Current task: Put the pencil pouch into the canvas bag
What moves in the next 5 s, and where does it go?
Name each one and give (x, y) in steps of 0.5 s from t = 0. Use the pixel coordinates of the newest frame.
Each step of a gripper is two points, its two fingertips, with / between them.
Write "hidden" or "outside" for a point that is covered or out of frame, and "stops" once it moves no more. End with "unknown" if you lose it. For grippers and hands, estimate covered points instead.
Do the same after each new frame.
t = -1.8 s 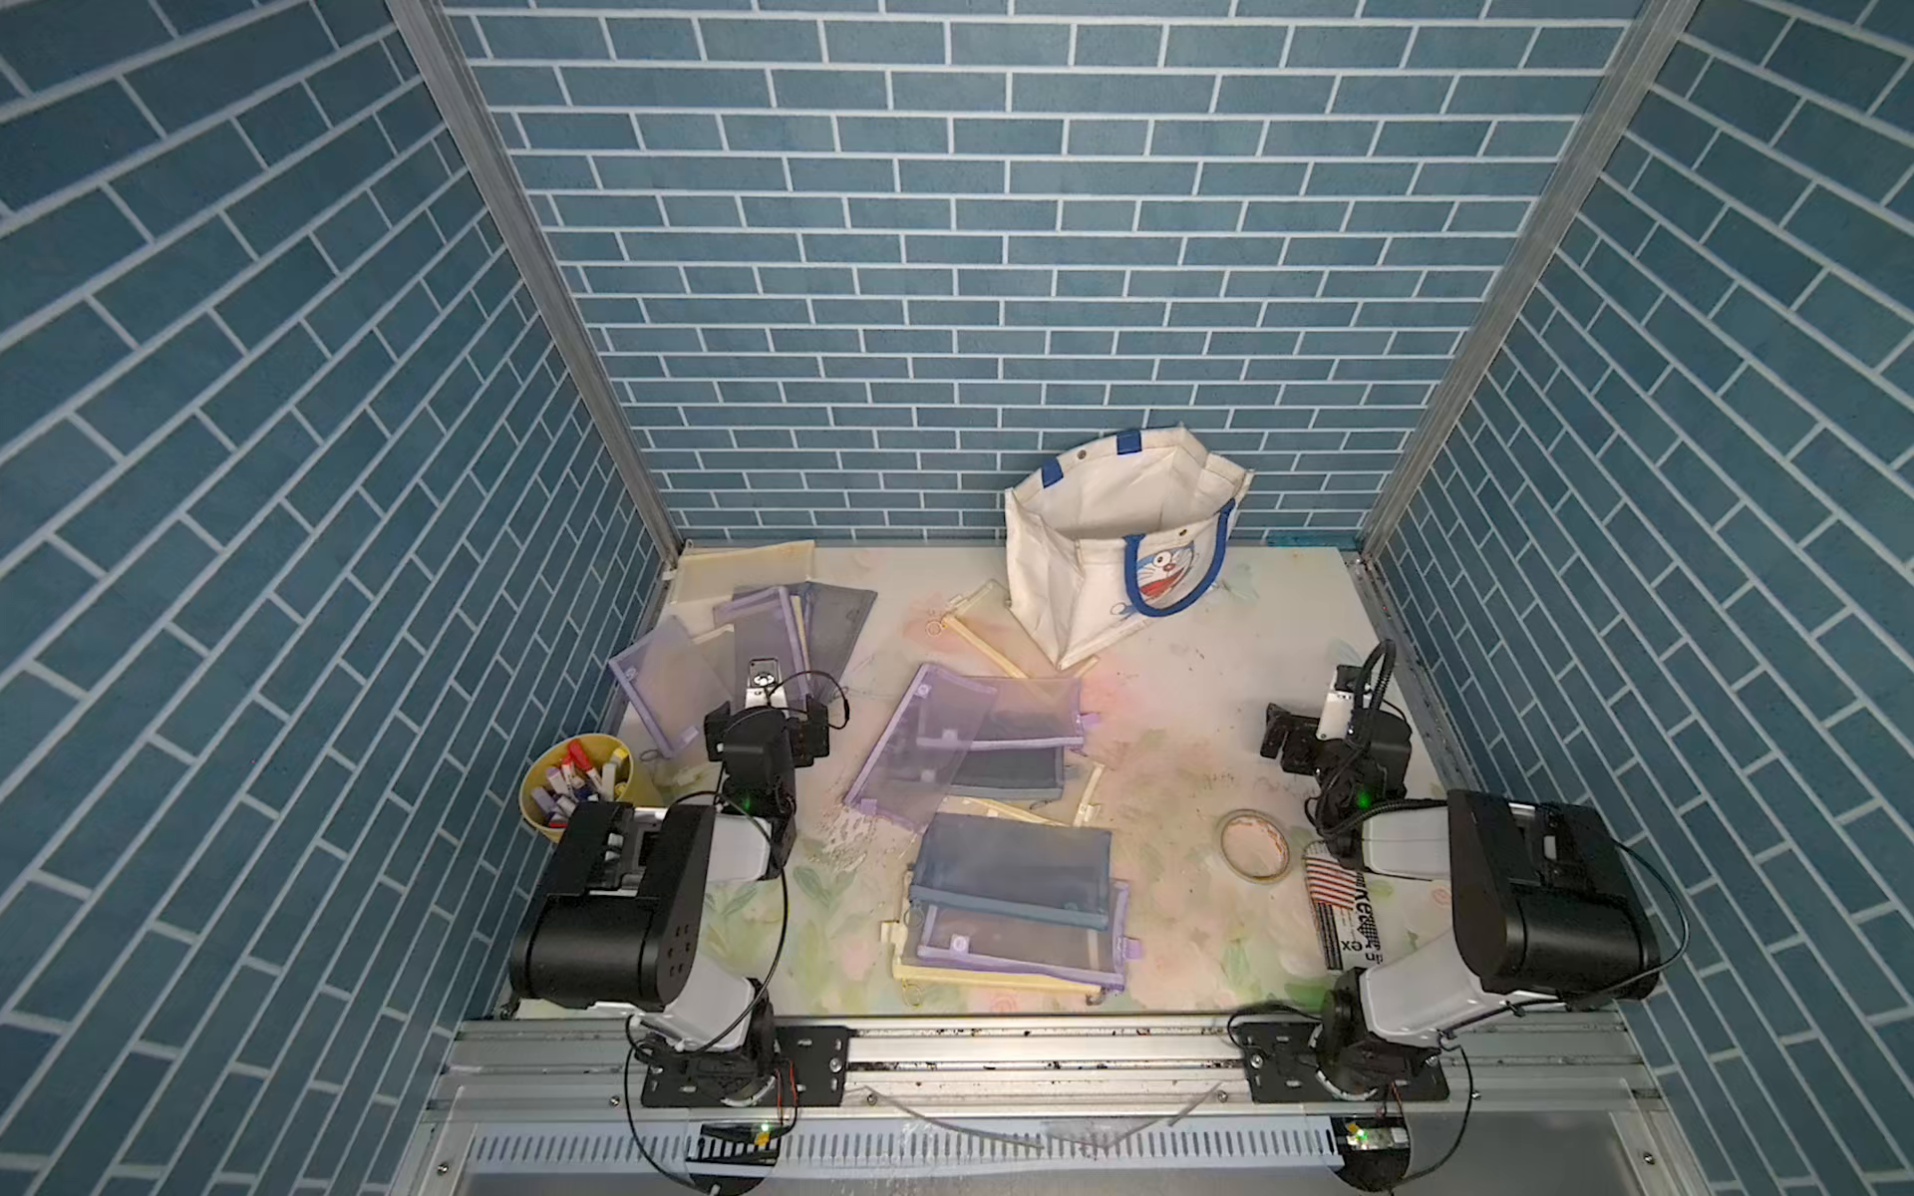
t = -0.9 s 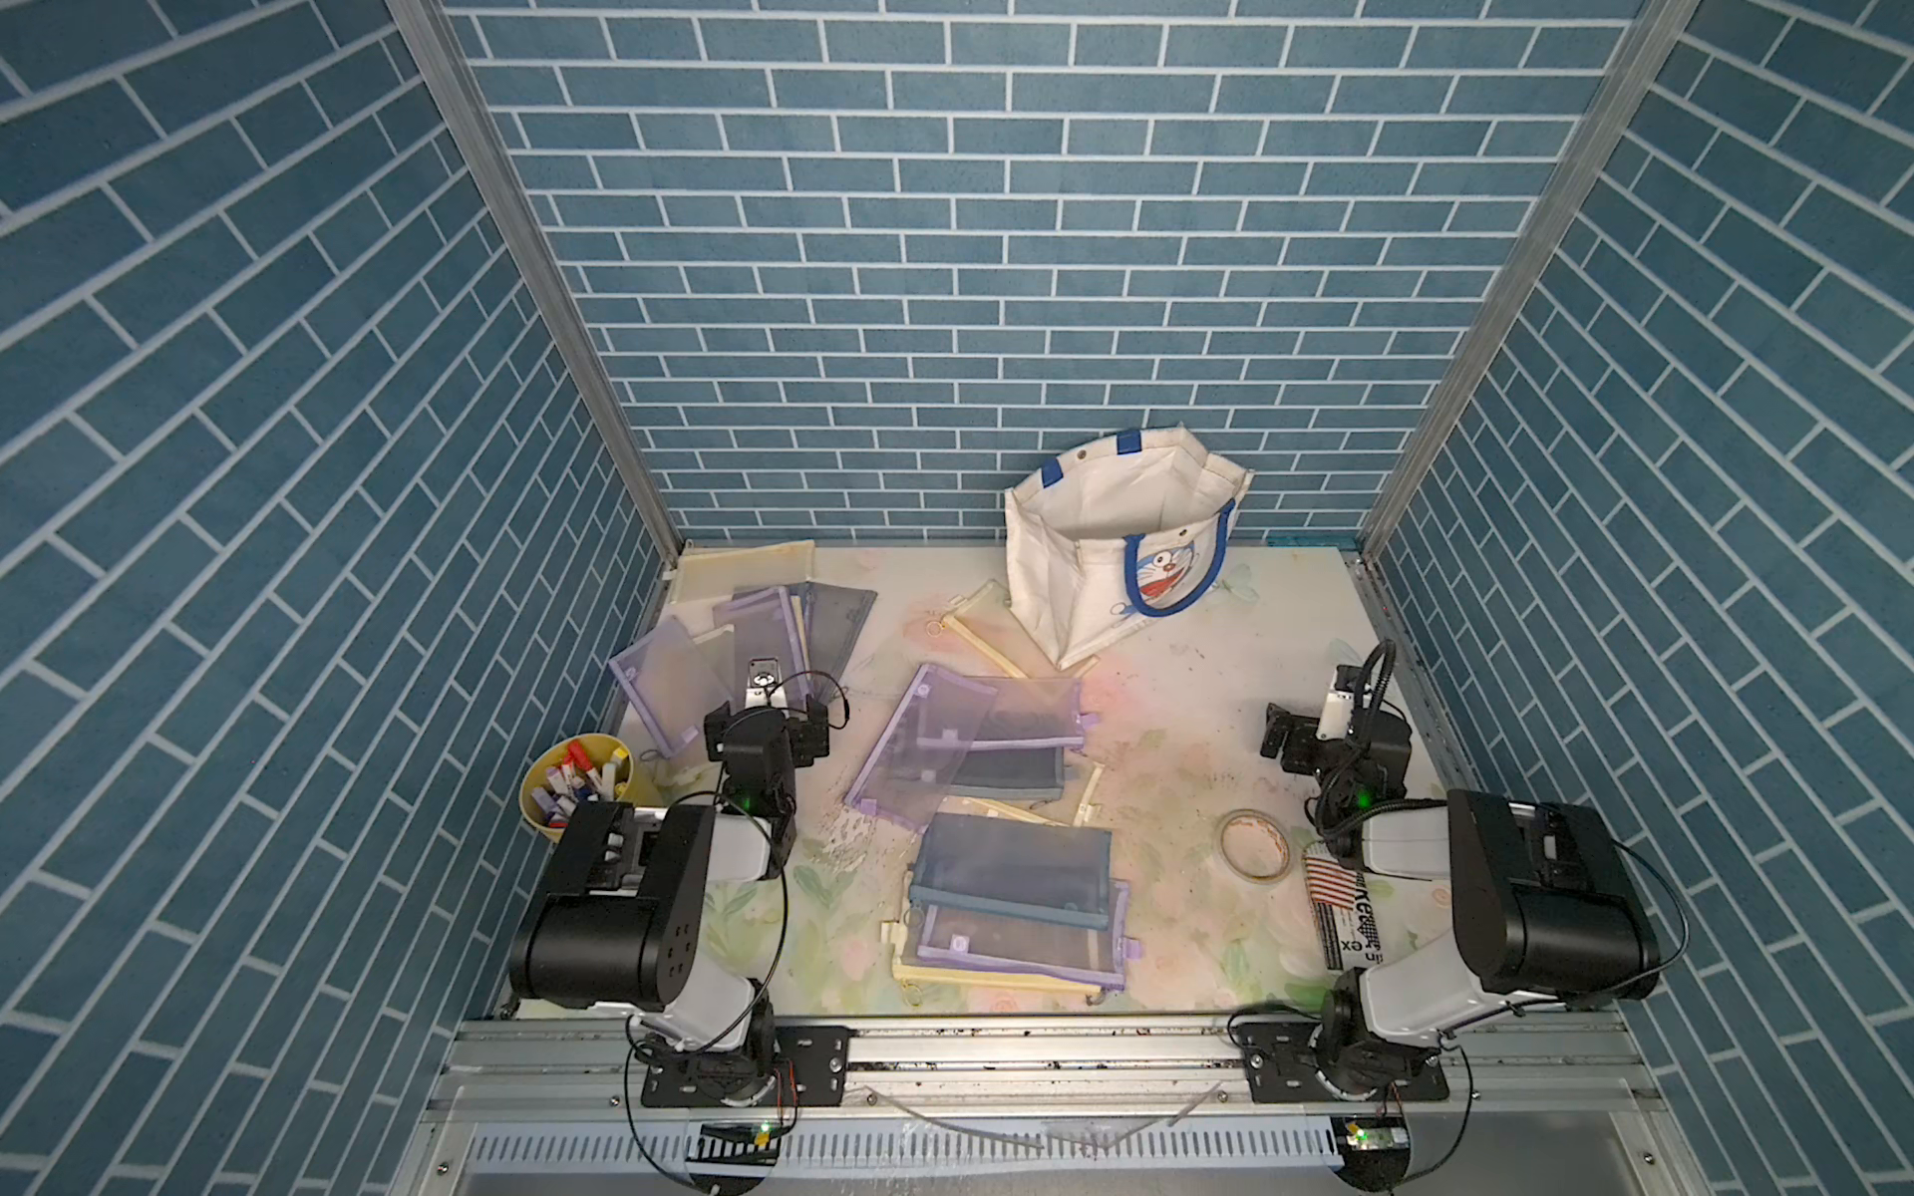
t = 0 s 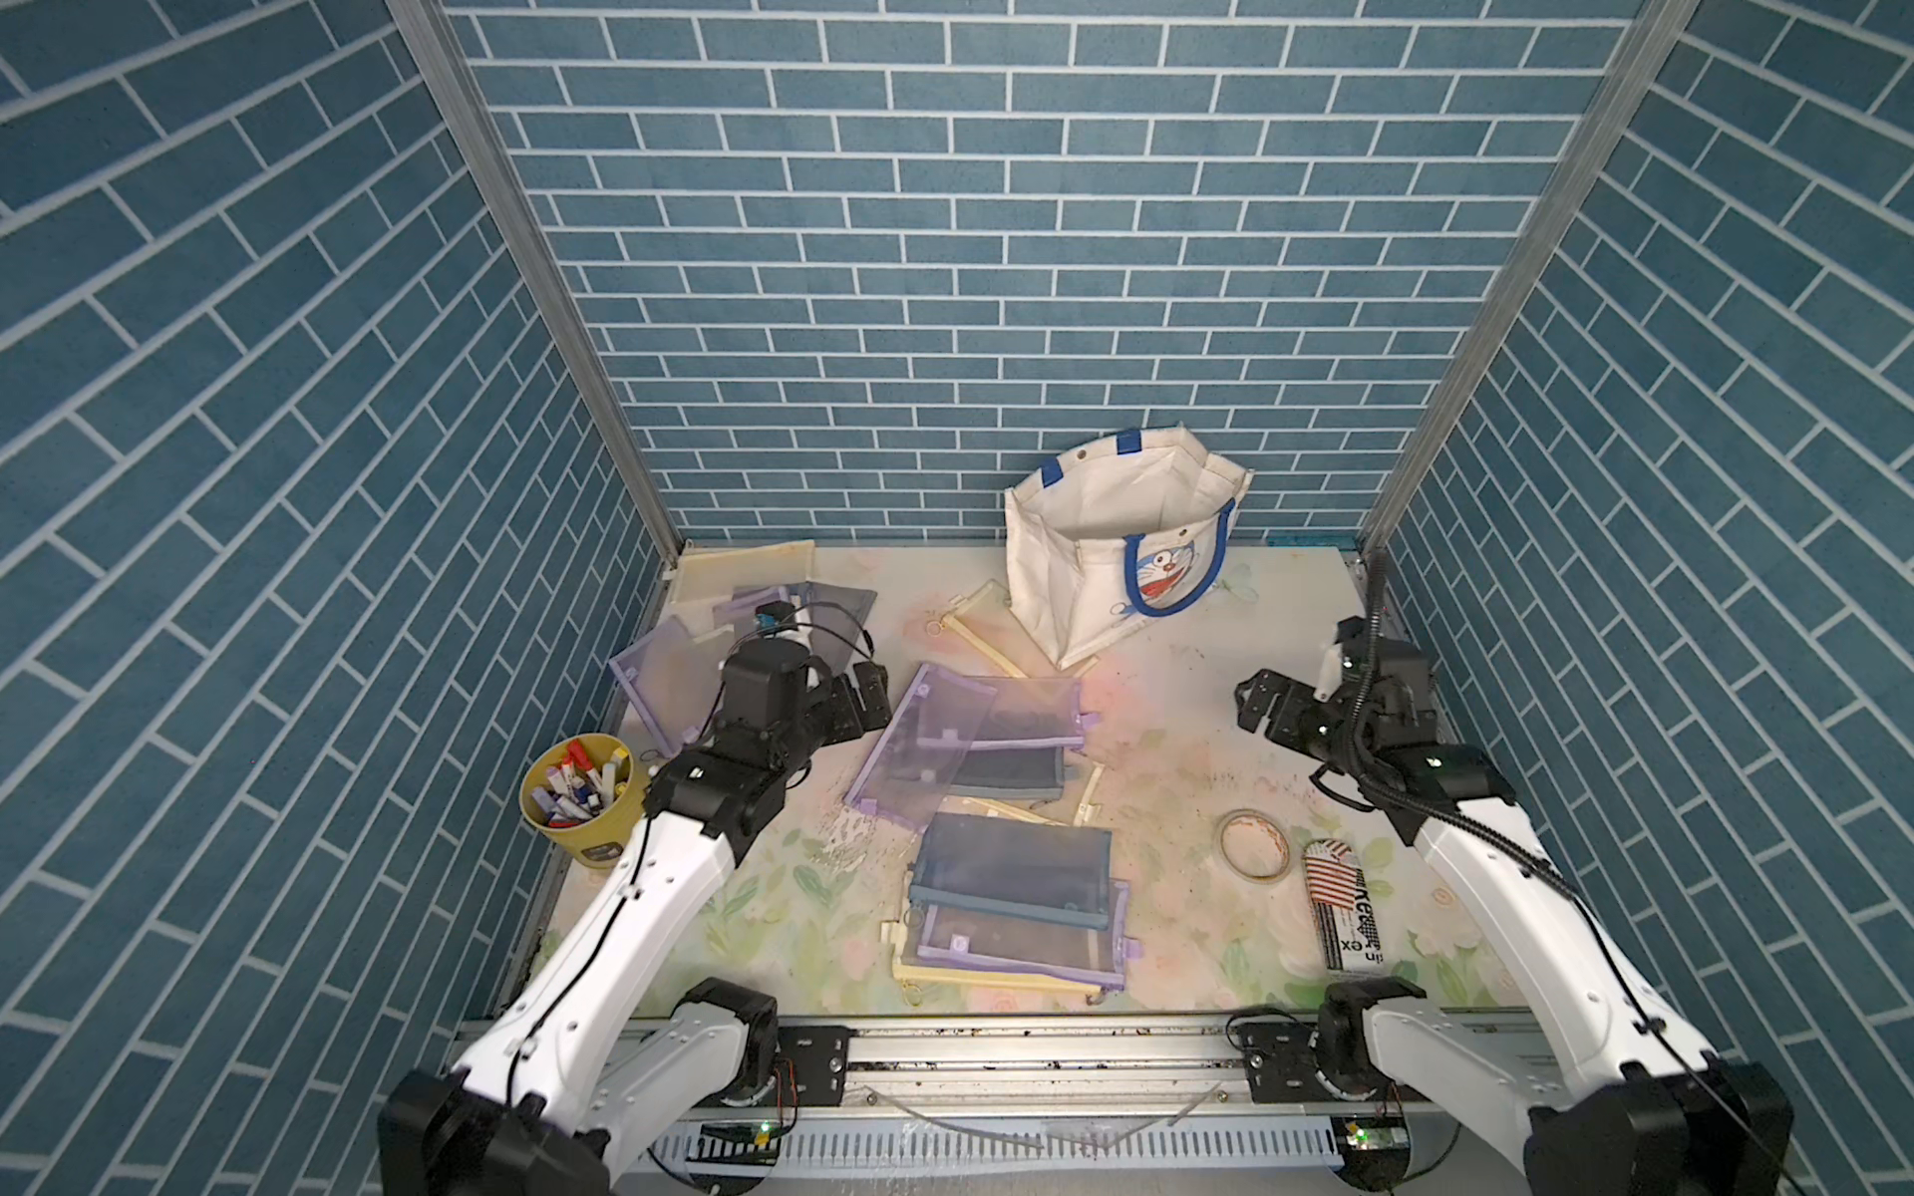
purple mesh pouch: (918, 747) (921, 746) (927, 744) (941, 743) (954, 742) (963, 733) (971, 721) (1009, 665) (1029, 637) (1080, 581) (1135, 470)
left gripper: (840, 670)/(879, 667) (870, 711)/(894, 692) (898, 747)/(908, 714) (918, 756)/(920, 725) (938, 766)/(931, 736) (942, 763)/(935, 737) (944, 753)/(938, 733) (976, 700)/(972, 688) (1001, 673)/(1000, 666) (998, 658)/(967, 640) (977, 669)/(940, 651)
right gripper: (1238, 697)/(1268, 673) (1109, 702)/(1137, 669) (1003, 707)/(1030, 669) (994, 713)/(1021, 677) (986, 719)/(1013, 686) (985, 718)/(1011, 686) (993, 706)/(1019, 688) (1027, 650)/(1057, 677) (1039, 630)/(1052, 641) (1084, 578)/(1090, 586) (1133, 462)/(1139, 471)

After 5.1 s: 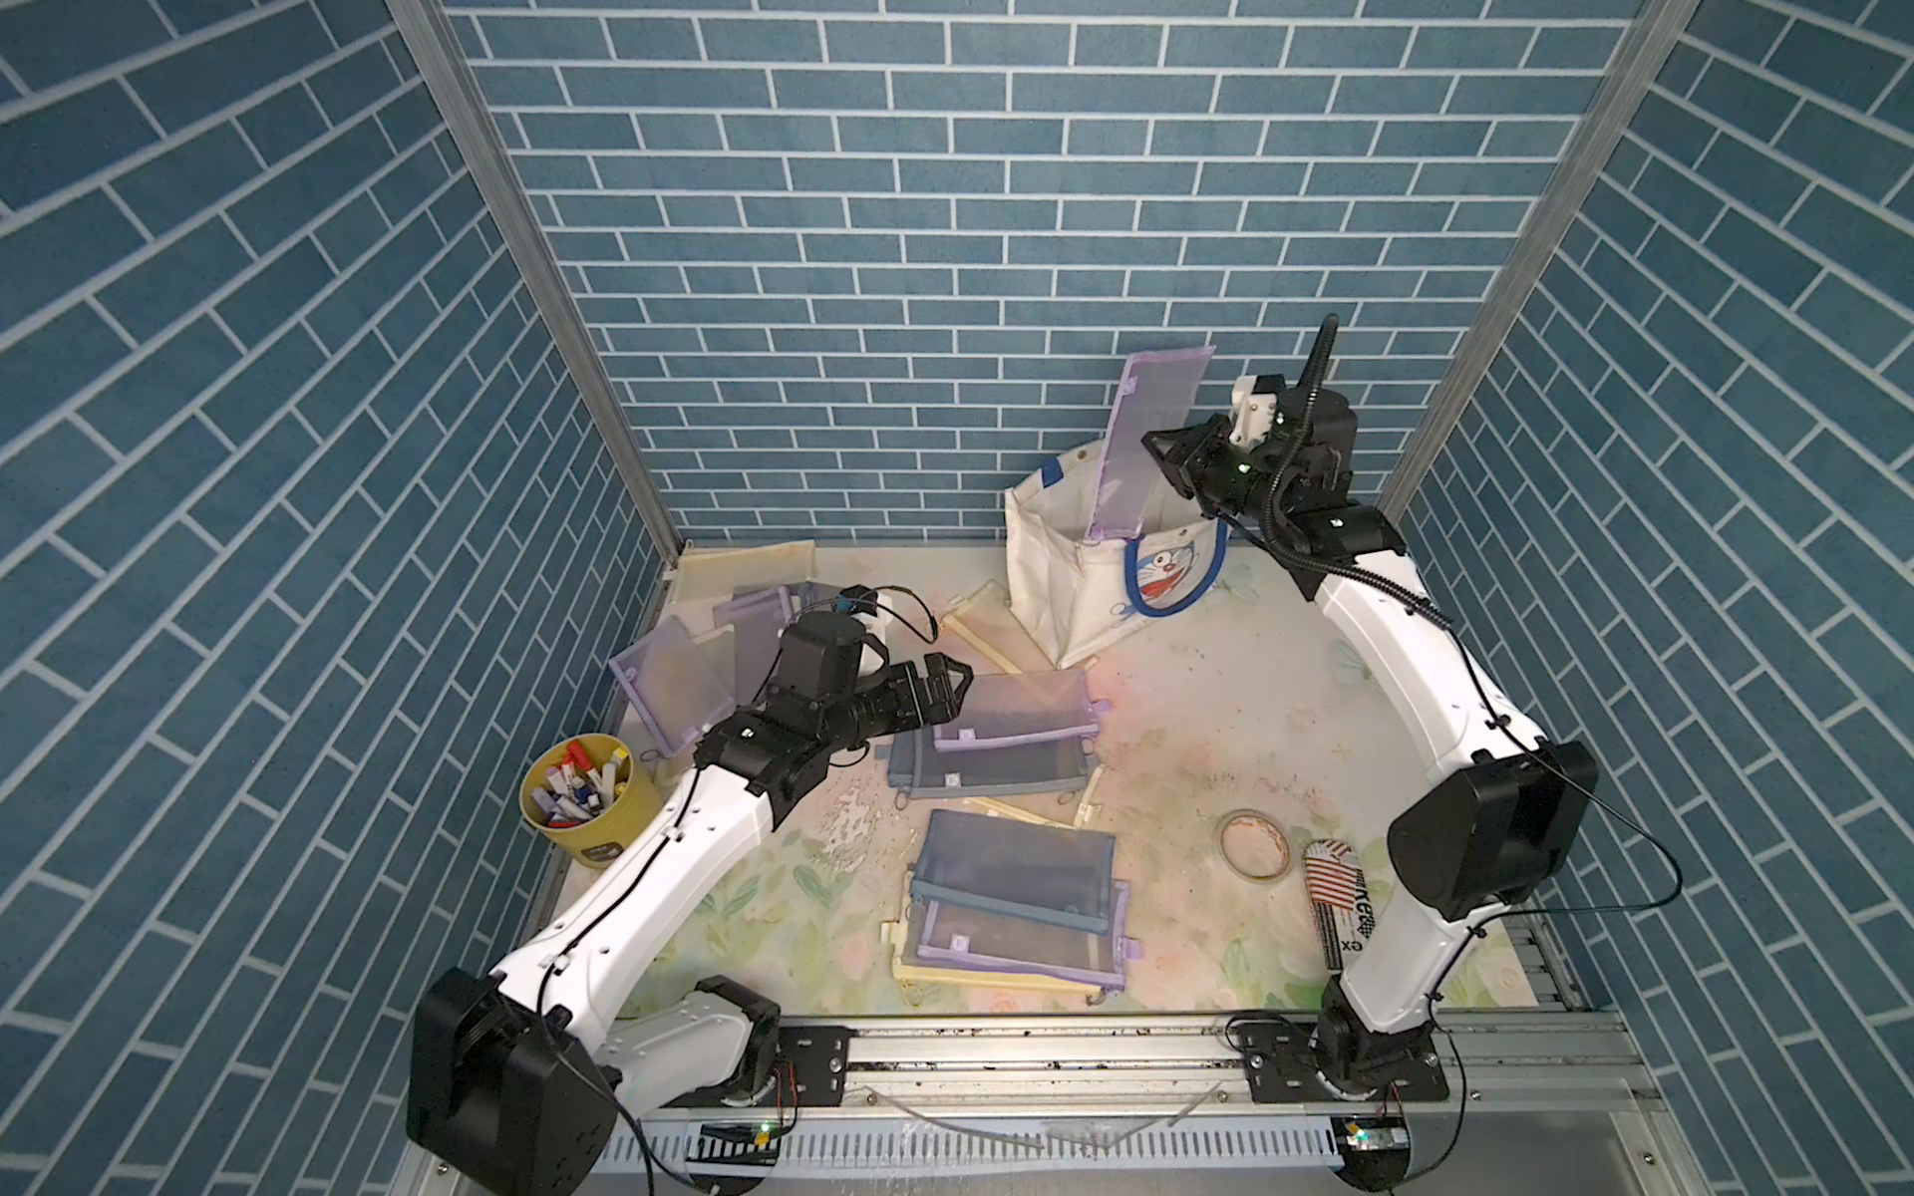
purple mesh pouch: (1145, 446) (1192, 435) (1185, 459) (1139, 529) hidden hidden hidden hidden hidden hidden hidden
blue mesh pouch: (1014, 867) (1014, 867) (1014, 867) (1014, 867) (1014, 867) (1014, 867) (1014, 867) (1015, 868) (1017, 870) (1044, 849) (1097, 813)
left gripper: (972, 673)/(936, 655) (978, 677)/(942, 659) (978, 681)/(942, 663) (971, 700)/(939, 680) (983, 764)/(967, 729) (1028, 898)/(1014, 859) (1027, 917)/(1014, 880) (1015, 926)/(1005, 892) (1001, 914)/(993, 888) (1038, 861)/(1029, 843) (1080, 816)/(1077, 804)
right gripper: (1142, 437)/(1148, 446) (1167, 431)/(1173, 440) (1141, 447)/(1147, 456) (1122, 494)/(1140, 502) (1127, 496)/(1159, 469) (1105, 680)/(1134, 649) (1064, 762)/(1094, 753) (1039, 826)/(1068, 831) (1041, 843)/(1068, 846) (1059, 816)/(1088, 822) (1101, 703)/(1133, 730)

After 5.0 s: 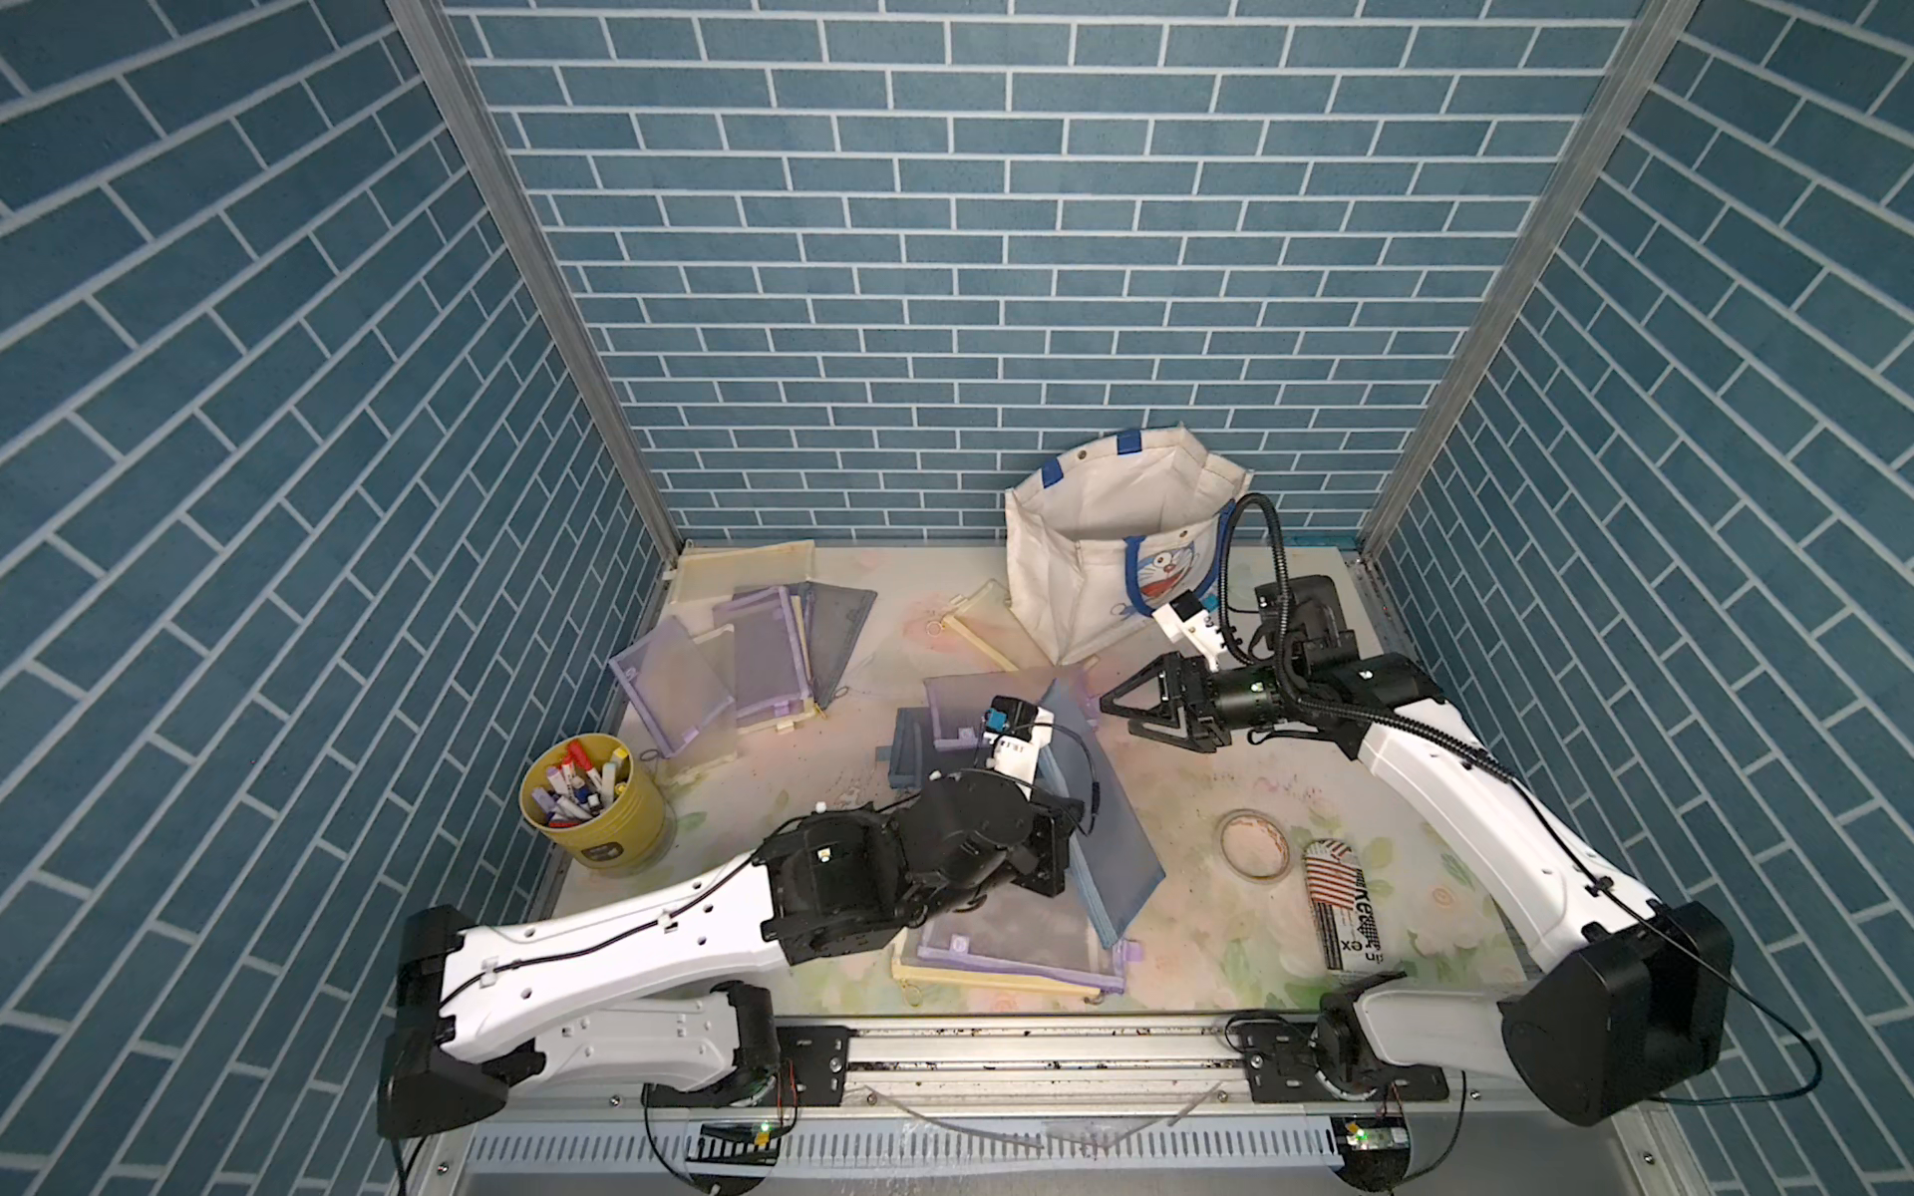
blue mesh pouch: (1097, 813) (1130, 820) (1137, 812) (1126, 753) (1118, 620) (1132, 538) (1140, 474) (1137, 466) (1148, 493) (1128, 529) (1115, 544)
left gripper: (1080, 816)/(1077, 804) (1105, 818)/(1102, 806) (1103, 804)/(1098, 792) (1079, 793)/(1072, 770) (1051, 808)/(1043, 760) (1027, 811)/(1027, 763) (1004, 815)/(1005, 769) (1001, 808)/(995, 766) stops
right gripper: (1101, 703)/(1133, 730) (1118, 735)/(1136, 751) (1126, 749)/(1134, 759) (1125, 706)/(1129, 715) (1122, 581)/(1128, 590) (1138, 494)/(1144, 503) (1150, 425)/(1156, 434) (1143, 426)/(1149, 435) (1137, 454)/(1142, 463) (1128, 469)/(1145, 493) (1139, 448)/(1169, 422)

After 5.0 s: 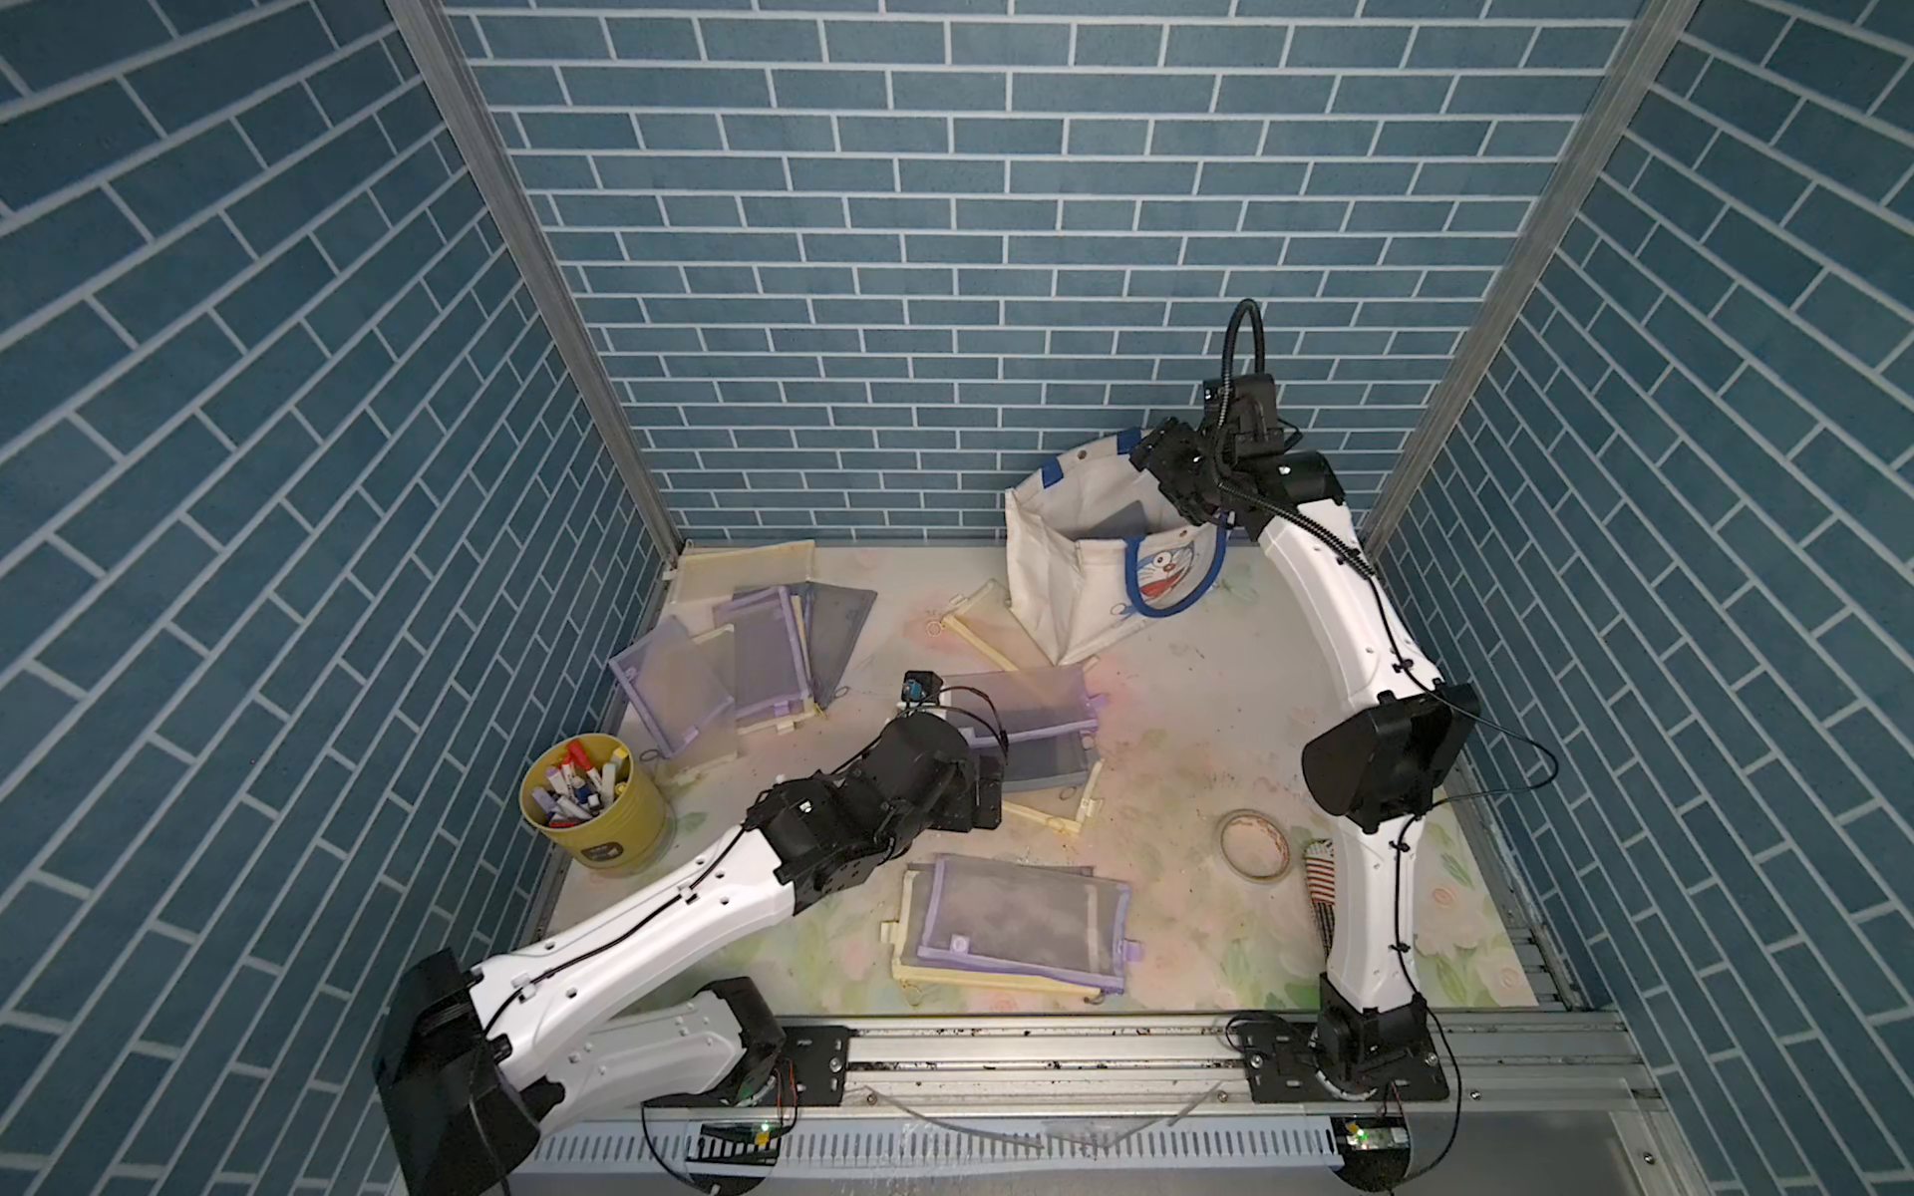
purple mesh pouch: (1023, 924) (1027, 915) (1032, 906) (1044, 891) (1068, 867) (1078, 852) (1068, 717) (1087, 594) (1136, 532) (1184, 470) (1161, 494)
yellow mesh pouch: (1002, 930) (1005, 921) (1009, 911) (1018, 895) (1038, 867) stops
gray mesh pouch: (1014, 915) (1018, 907) (1023, 899) (1032, 883) (1047, 855) stops
left gripper: (1002, 795)/(993, 753) (1005, 844)/(995, 802) (1009, 892)/(998, 850) (1020, 900)/(1005, 859) (1044, 846)/(1020, 810) (1037, 823)/(1018, 797) (1013, 815)/(1001, 785) (1001, 819)/(995, 783) (1006, 825)/(1004, 787) stops
right gripper: (1139, 448)/(1169, 422) (1108, 584)/(1142, 572) (1077, 720)/(1114, 723) (1057, 806)/(1095, 816) (1053, 816)/(1088, 822) (1066, 801)/(1095, 807) (1060, 670)/(1074, 678) (1072, 553)/(1078, 562) (1104, 497)/(1110, 506) (1136, 442)/(1142, 451) (1120, 441)/(1132, 447)

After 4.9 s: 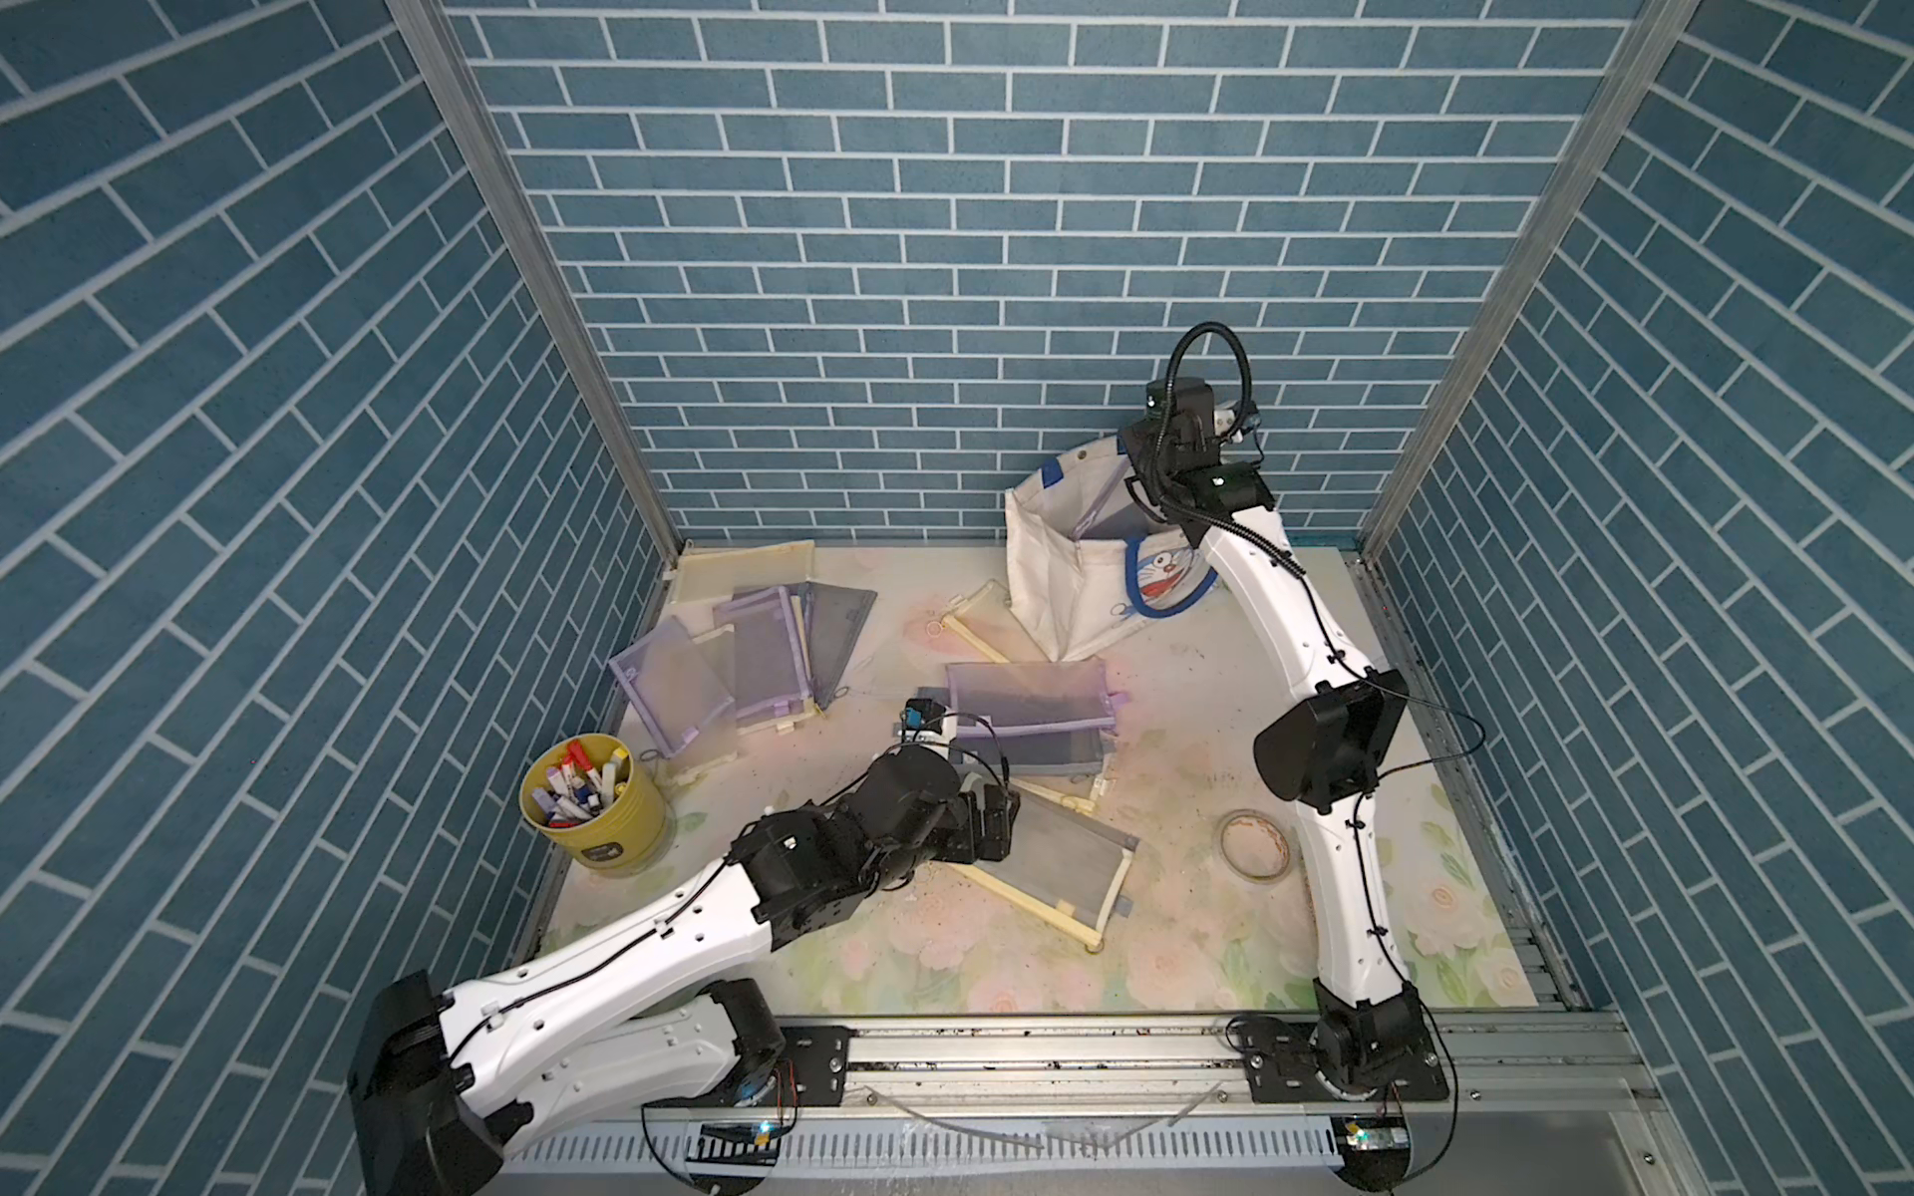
purple mesh pouch: (1166, 487) (1145, 513) (1123, 539) stops
yellow mesh pouch: (1038, 864) (1038, 864) (1038, 864) (1038, 864) (1039, 862) (1041, 859) (1043, 854) (1044, 852) (1046, 851) (1052, 849) (1051, 792)
left gripper: (1008, 831)/(1011, 789) (1004, 841)/(1004, 801) (999, 851)/(996, 813) (1001, 874)/(990, 834) (1007, 871)/(989, 836) (1013, 861)/(990, 829) (1016, 854)/(992, 824) (1017, 852)/(993, 822) (1019, 850)/(995, 821) (1025, 846)/(1001, 819) (1010, 838)/(993, 805)
right gripper: (1121, 437)/(1130, 448) (1117, 452)/(1136, 443) (1113, 468)/(1142, 437) (1088, 662)/(1117, 657) (1056, 788)/(1088, 795) (1050, 814)/(1083, 820) (1053, 825)/(1086, 831) (1062, 824)/(1093, 828) (1063, 820)/(1091, 822) (1052, 818)/(1075, 816) (1051, 767)/(1064, 770)

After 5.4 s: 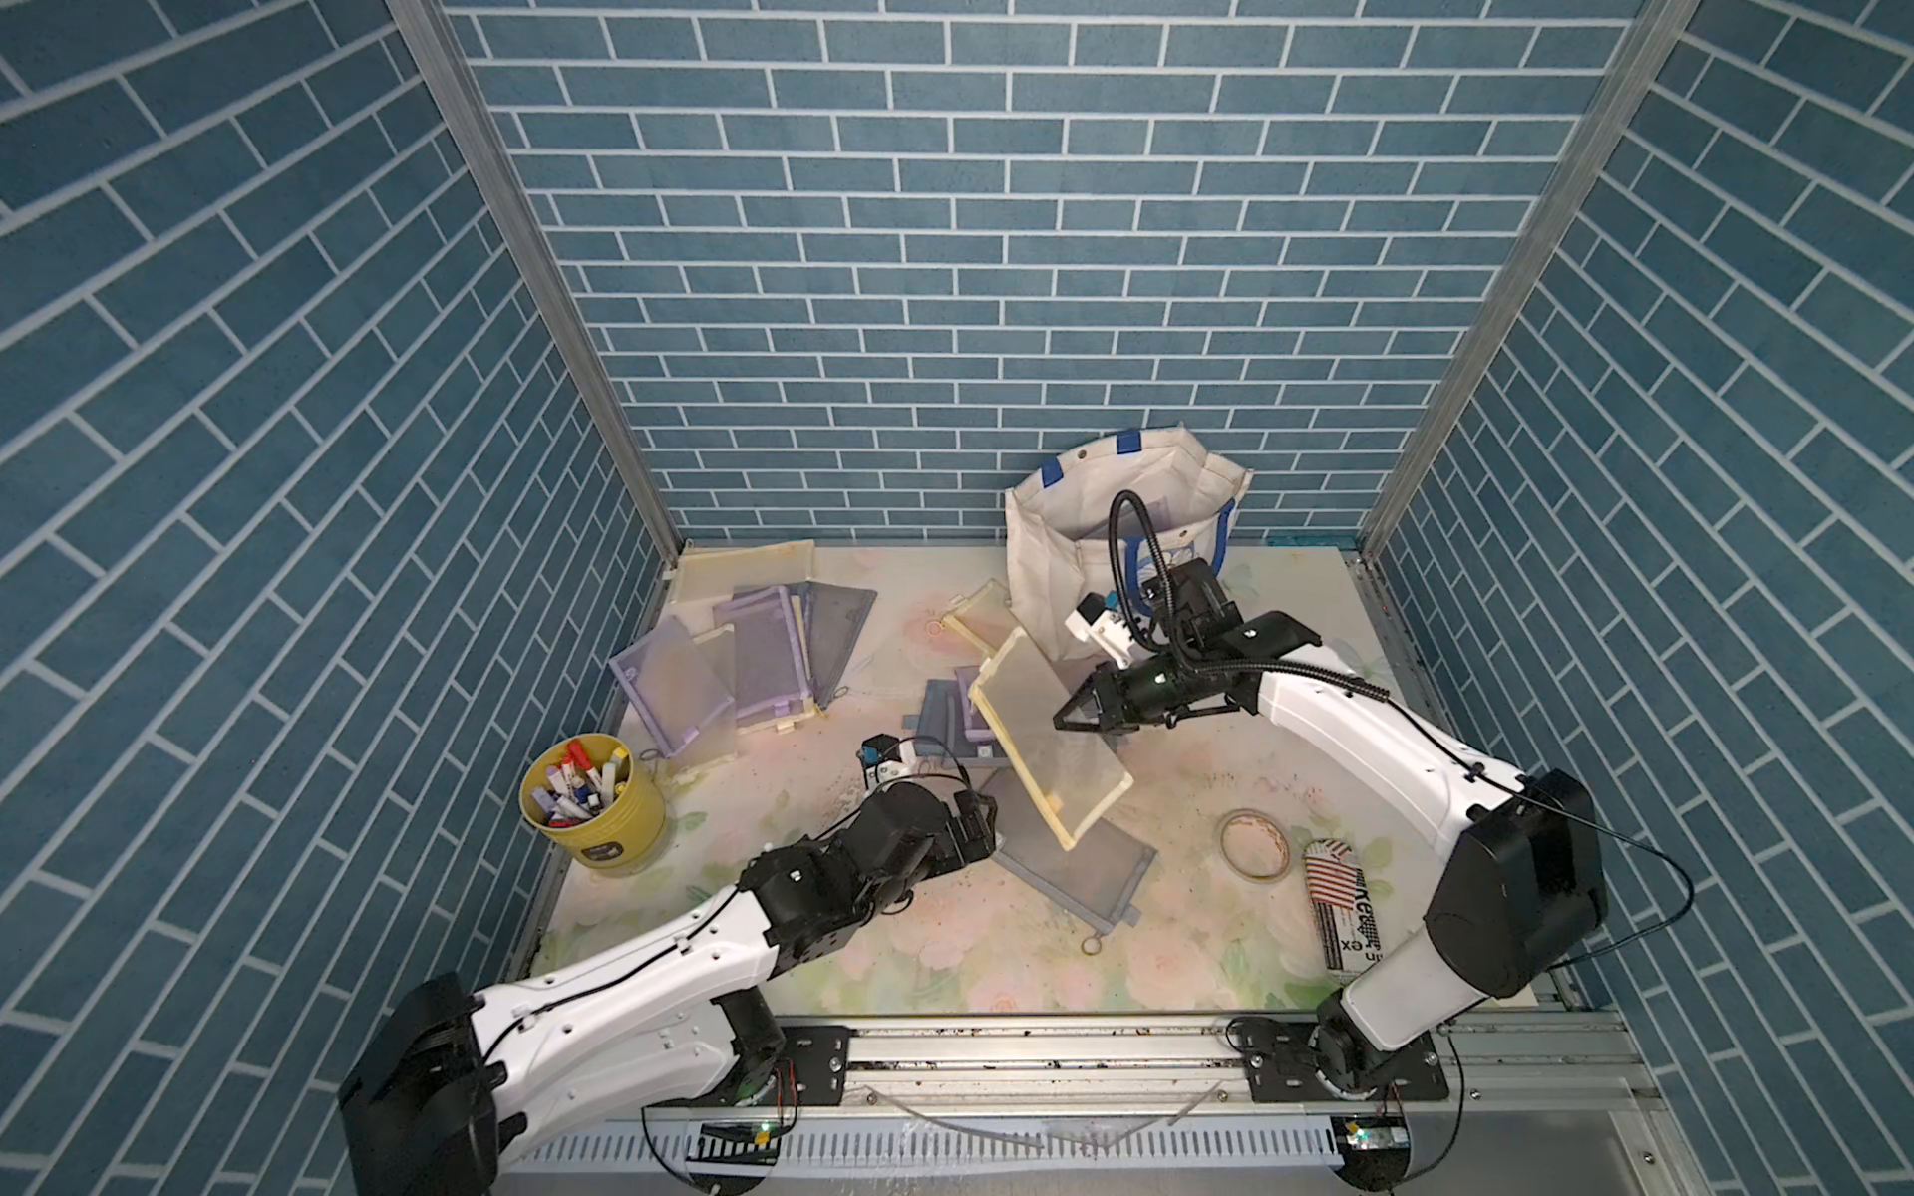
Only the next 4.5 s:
yellow mesh pouch: (1050, 739) (1086, 574) (1169, 448) (1175, 451) (1156, 493) (1134, 519) (1124, 532) stops
left gripper: (996, 831)/(984, 792) (978, 825)/(969, 783) (973, 815)/(964, 771) (969, 810)/(960, 765) (966, 807)/(957, 764) (975, 814)/(965, 772) (987, 822)/(975, 780) (1009, 838)/(995, 798) (1028, 843)/(1011, 808) (1048, 829)/(1030, 798)
right gripper: (1053, 718)/(1059, 727) (1092, 565)/(1097, 574) (1159, 432)/(1165, 441) (1144, 422)/(1151, 432) (1110, 444)/(1119, 456) (1098, 455)/(1118, 449) (1095, 460)/(1128, 431) (1105, 661)/(1130, 626) (1083, 779)/(1116, 779) (1077, 805)/(1115, 810)

